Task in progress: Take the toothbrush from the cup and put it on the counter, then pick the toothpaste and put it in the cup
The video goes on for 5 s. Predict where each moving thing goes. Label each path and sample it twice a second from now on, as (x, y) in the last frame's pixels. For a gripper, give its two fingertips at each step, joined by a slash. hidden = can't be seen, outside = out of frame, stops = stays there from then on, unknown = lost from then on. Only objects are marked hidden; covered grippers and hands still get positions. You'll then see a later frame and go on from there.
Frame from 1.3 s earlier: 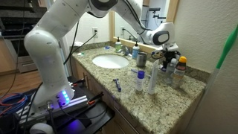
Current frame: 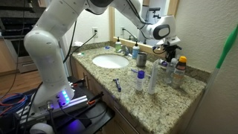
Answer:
purple and white toothpaste tube: (165, 64) (163, 54) (161, 43) (158, 39) (156, 40) (151, 44) (148, 45) (147, 48) (146, 50) (145, 51) (145, 54)
gripper: (171, 66)/(172, 64) (168, 52)/(168, 51) (165, 40)/(165, 38) (165, 36)/(164, 34) (160, 37)/(159, 36) (157, 41)/(155, 40) (153, 41)/(152, 40) (152, 45)/(150, 44) (150, 46)/(148, 45) (149, 46)/(148, 45) (149, 50)/(147, 49)

